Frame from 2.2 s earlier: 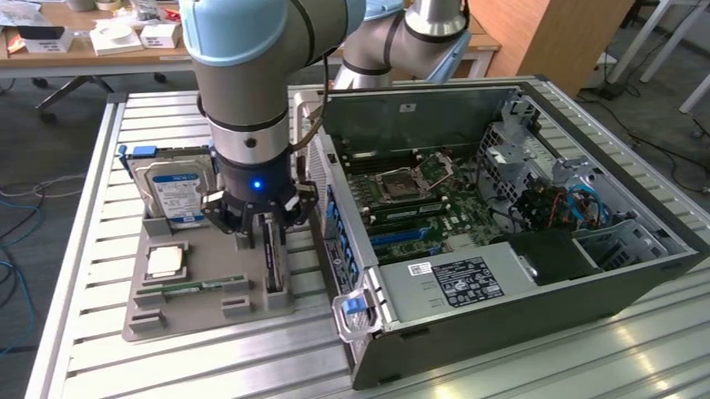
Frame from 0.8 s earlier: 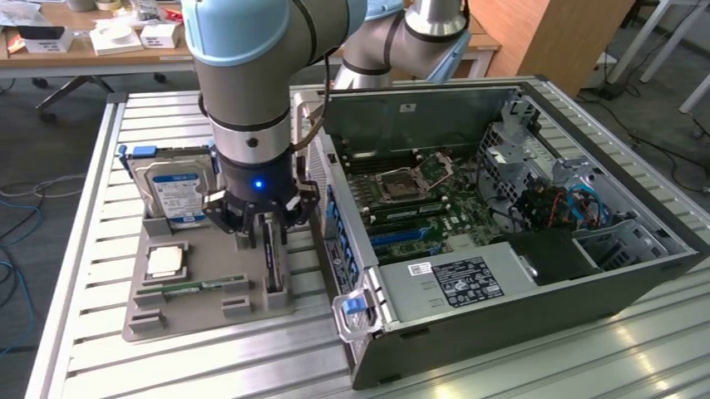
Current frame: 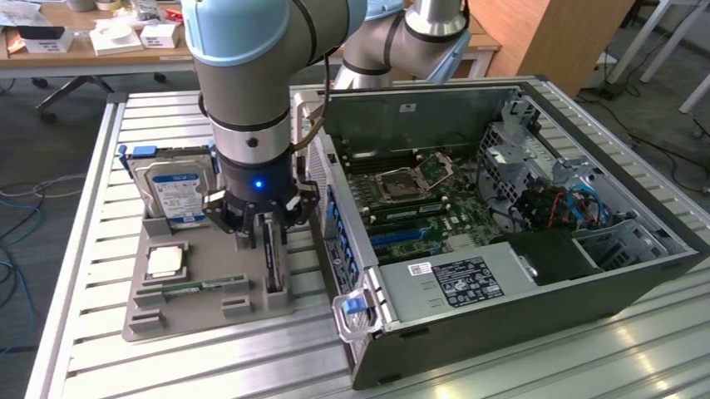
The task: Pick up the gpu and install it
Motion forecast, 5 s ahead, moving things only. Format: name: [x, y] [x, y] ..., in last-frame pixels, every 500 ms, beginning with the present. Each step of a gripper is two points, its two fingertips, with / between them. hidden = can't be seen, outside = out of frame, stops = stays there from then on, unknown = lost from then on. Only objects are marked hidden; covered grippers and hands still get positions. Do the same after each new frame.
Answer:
graphics card with black fan: [272, 253] [272, 253] [272, 253] [272, 253] [272, 252] [272, 252] [272, 250] [272, 247] [271, 244] [270, 238] [269, 230]
gripper: [285, 239]/[258, 243] [285, 239]/[258, 243] [282, 240]/[261, 243] [277, 241]/[266, 243] [277, 241]/[266, 243] [277, 241]/[266, 242] [277, 239]/[265, 241] [277, 237]/[265, 239] [276, 234]/[265, 236] [276, 230]/[264, 231] [275, 223]/[263, 224]

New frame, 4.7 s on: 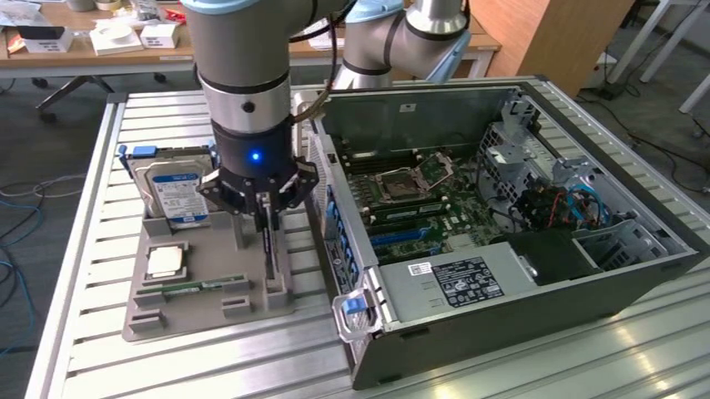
graphics card with black fan: [270, 235] [268, 226] [267, 216] [266, 203] [265, 191] [263, 179] [262, 166] [262, 154] [261, 144] [260, 134] [260, 127]
gripper: [276, 227]/[264, 229] [275, 219]/[263, 221] [274, 210]/[261, 211] [273, 198]/[260, 199] [271, 185]/[258, 187] [270, 171]/[256, 172] [269, 159]/[254, 160] [268, 148]/[253, 150] [267, 137]/[252, 139] [267, 128]/[251, 129] [267, 122]/[250, 123]

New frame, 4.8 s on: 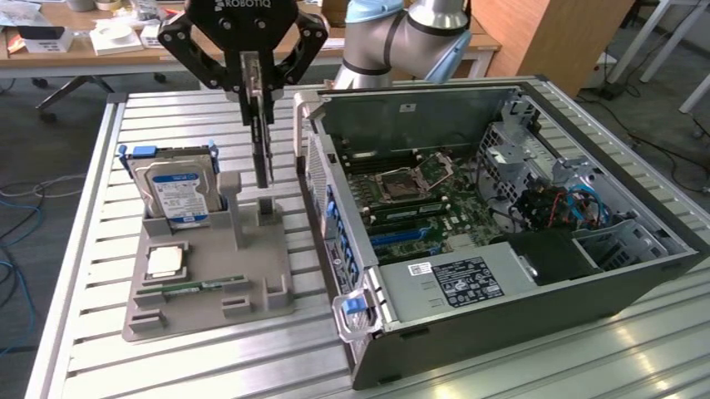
graphics card with black fan: [260, 127] [260, 127] [261, 127] [267, 127] [281, 125] [299, 123] [317, 122] [335, 121] [352, 119] [368, 117] [385, 116]
gripper: [267, 123]/[251, 124] [267, 122]/[250, 123] [267, 122]/[251, 123] [271, 121]/[255, 123] [284, 120]/[268, 121] [300, 118]/[285, 119] [318, 116]/[302, 117] [335, 114]/[320, 115] [353, 112]/[338, 113] [368, 110]/[354, 111] [384, 108]/[370, 109]

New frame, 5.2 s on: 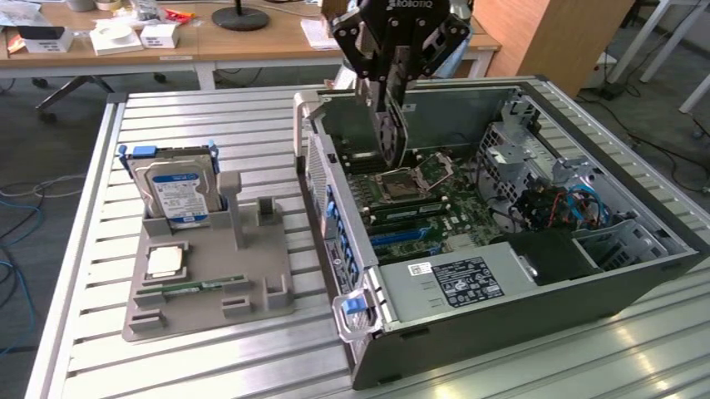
graphics card with black fan: [391, 115] [406, 114] [421, 112] [435, 110] [446, 109] [459, 107] [472, 106] [485, 104] [497, 102] [508, 101] [517, 99]
gripper: [391, 107]/[377, 108] [406, 106]/[392, 107] [420, 104]/[407, 105] [435, 102]/[422, 103] [448, 101]/[436, 102] [462, 99]/[450, 100] [476, 98]/[464, 99] [490, 96]/[478, 97] [502, 95]/[490, 95] [514, 93]/[503, 94] [525, 92]/[514, 93]

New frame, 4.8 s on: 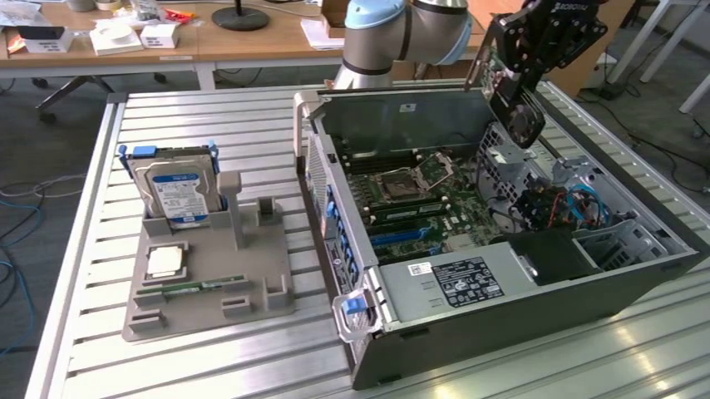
graphics card with black fan: [513, 100] [523, 98] [530, 97] [535, 96] stops
gripper: [520, 92]/[509, 93] [531, 91]/[521, 92] [541, 90]/[530, 91] [546, 90]/[536, 91] stops

